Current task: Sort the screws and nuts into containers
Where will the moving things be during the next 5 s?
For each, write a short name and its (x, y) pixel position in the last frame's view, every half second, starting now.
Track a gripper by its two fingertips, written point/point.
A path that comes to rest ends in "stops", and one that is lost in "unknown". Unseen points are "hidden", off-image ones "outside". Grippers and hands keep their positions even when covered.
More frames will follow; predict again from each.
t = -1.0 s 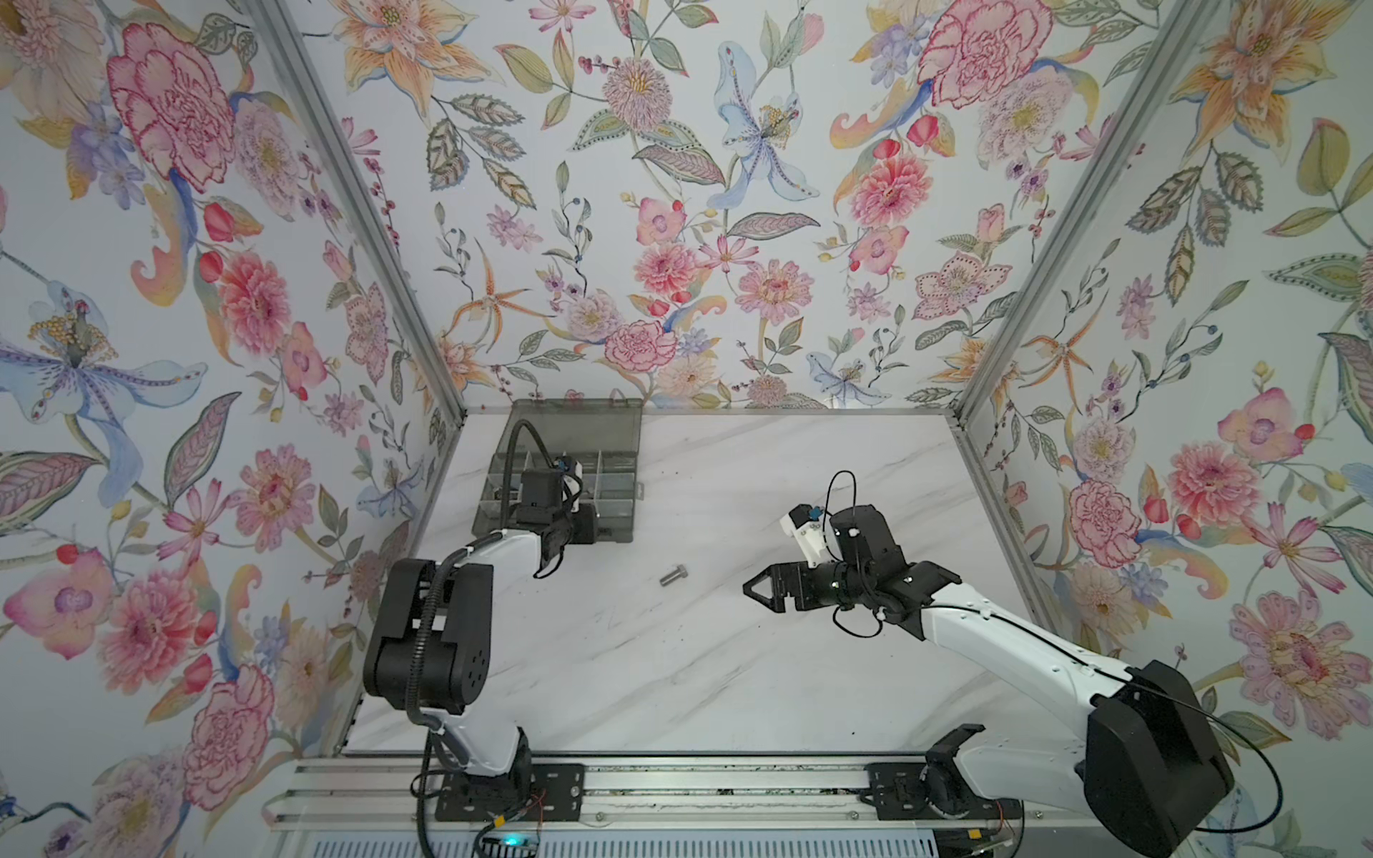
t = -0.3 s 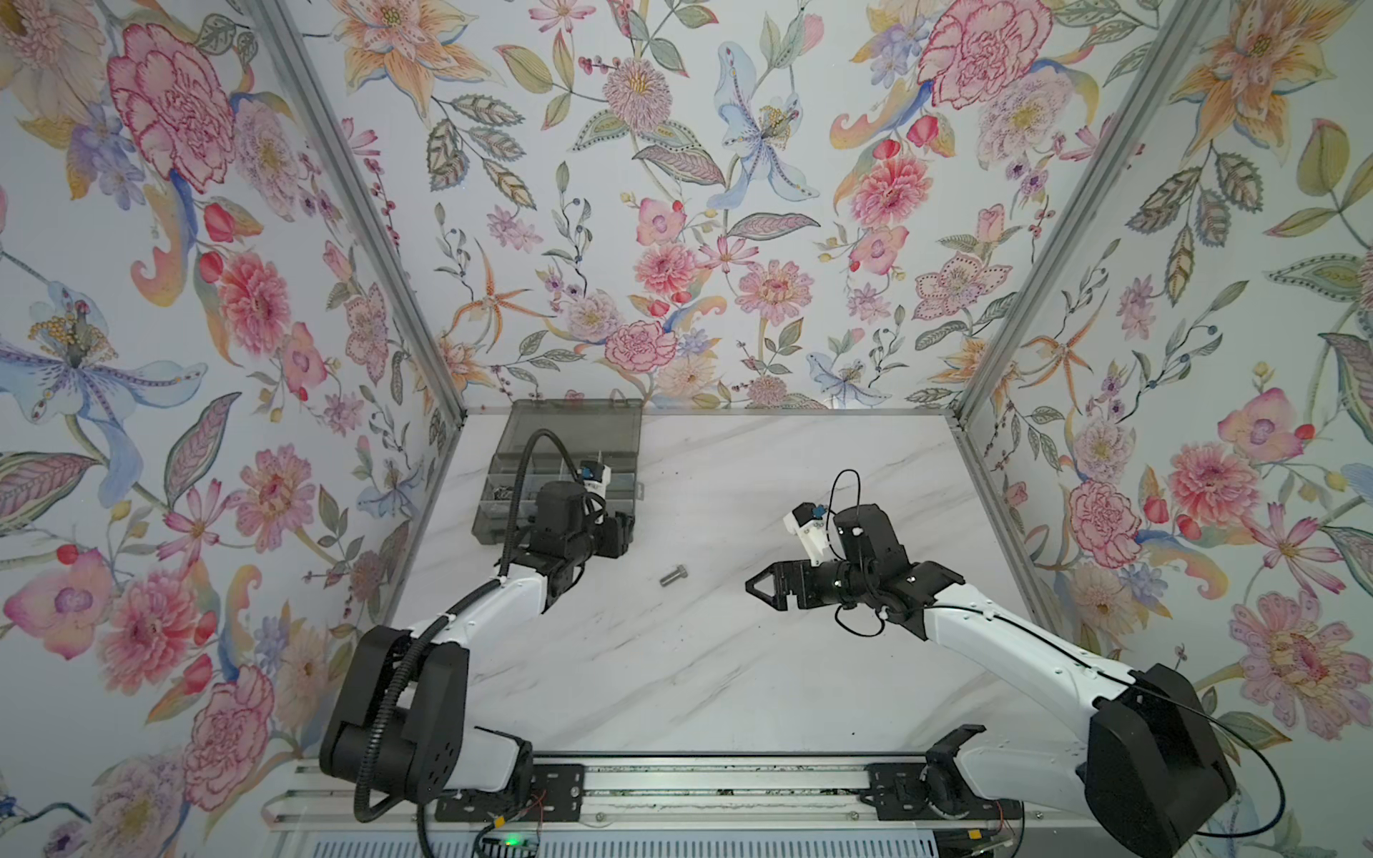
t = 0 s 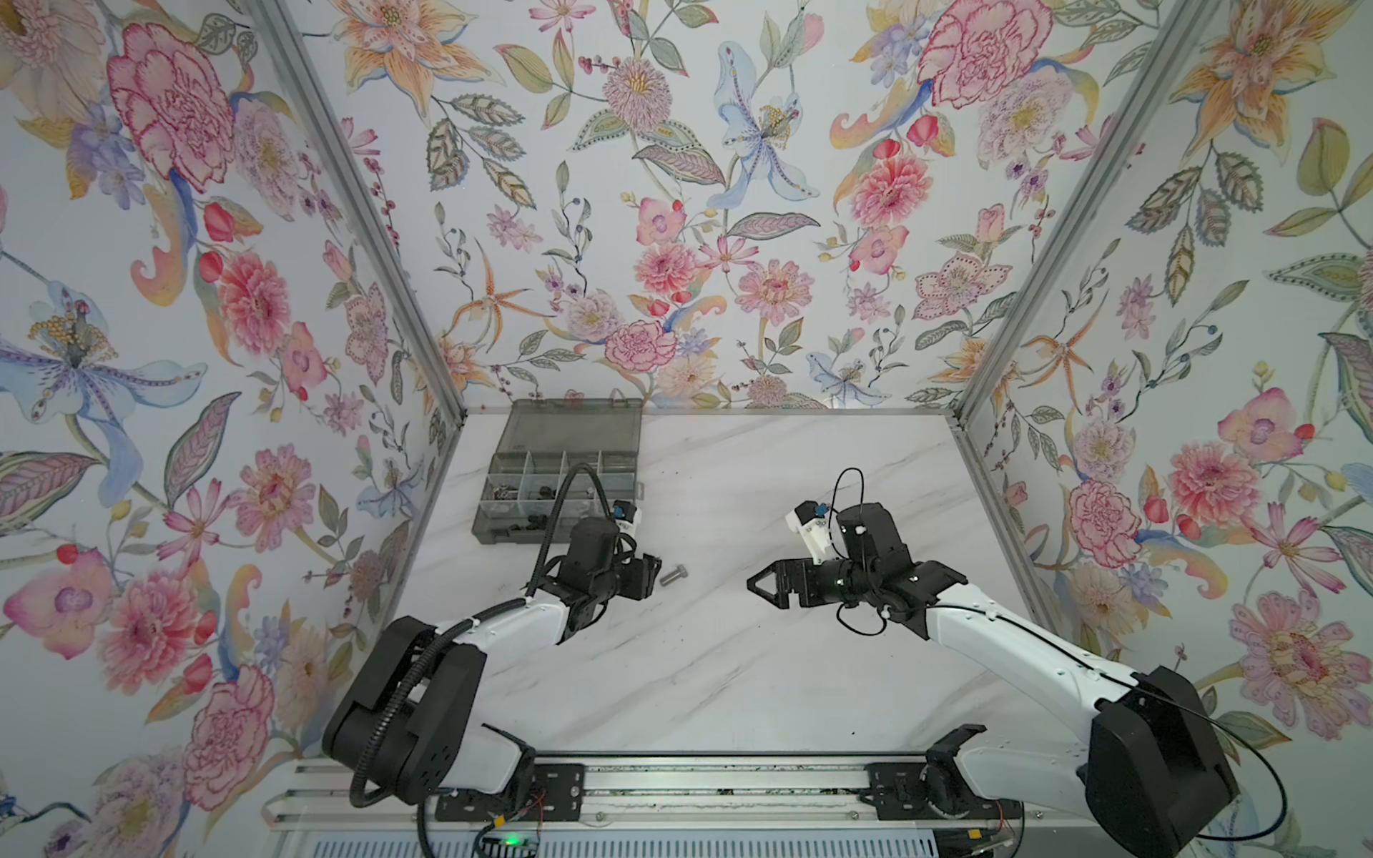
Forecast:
grey metal bolt: (674, 575) (674, 575) (674, 575) (672, 573) (653, 539) hidden hidden hidden hidden hidden hidden
robot's left gripper: (633, 558)/(661, 564) (657, 564)/(684, 573) (658, 571)/(684, 582) (670, 573)/(675, 576) (657, 546)/(662, 548) (595, 498)/(600, 499) (589, 515)/(594, 515) (585, 516)/(599, 518) (566, 505)/(612, 509) (537, 521)/(590, 521) (496, 536)/(554, 530)
robot's right gripper: (749, 585)/(781, 578) (750, 585)/(783, 579) (752, 584)/(784, 579) (755, 586)/(787, 580) (756, 586)/(788, 580) (755, 587)/(787, 582) (756, 588)/(788, 583) (757, 588)/(788, 582) (758, 586)/(789, 582) (764, 582)/(796, 569) (793, 562)/(829, 545)

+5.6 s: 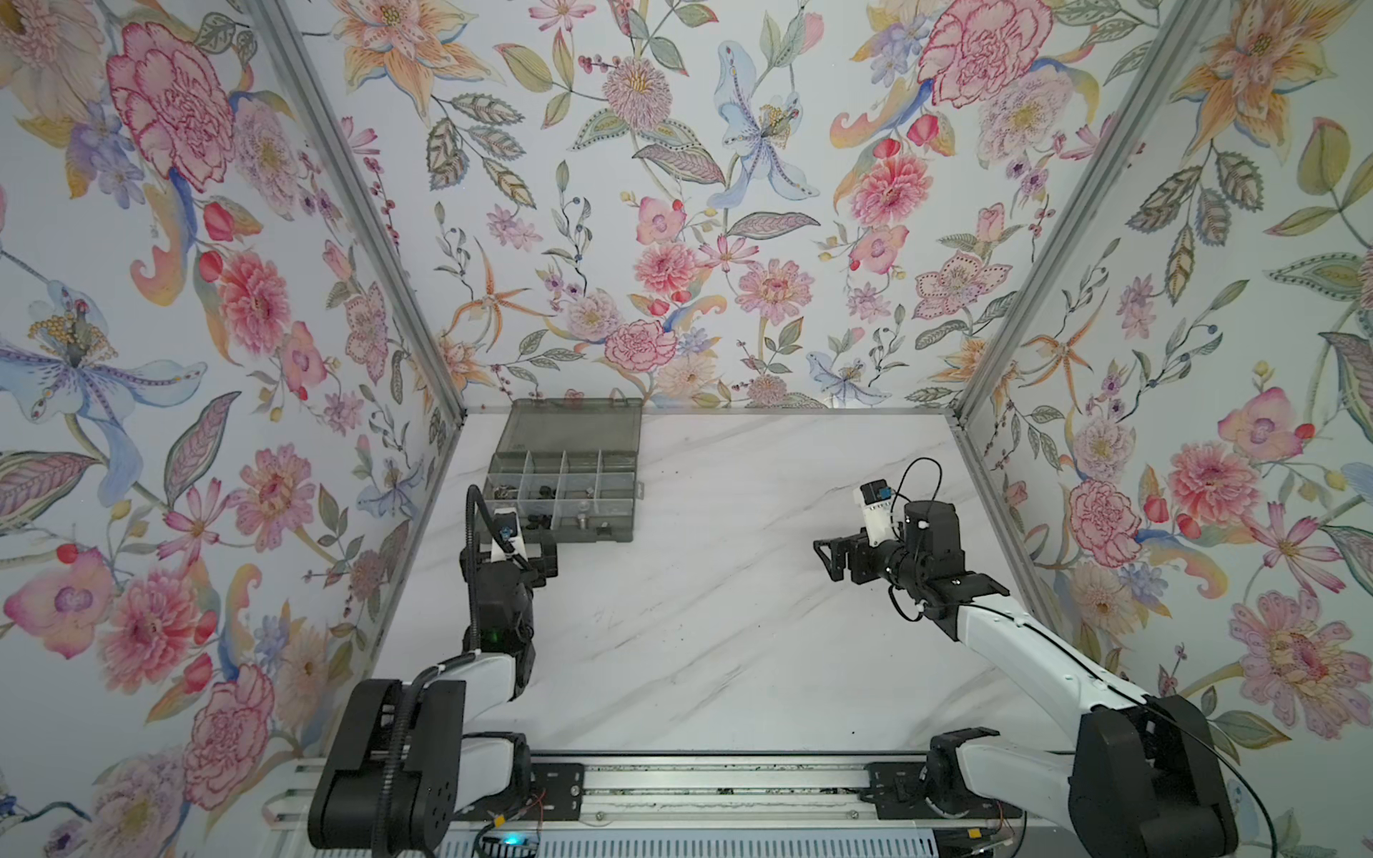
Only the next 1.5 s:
robot's right gripper: (816, 543)/(858, 528) (841, 531)/(888, 517) (861, 518)/(908, 509) (861, 532)/(910, 523)

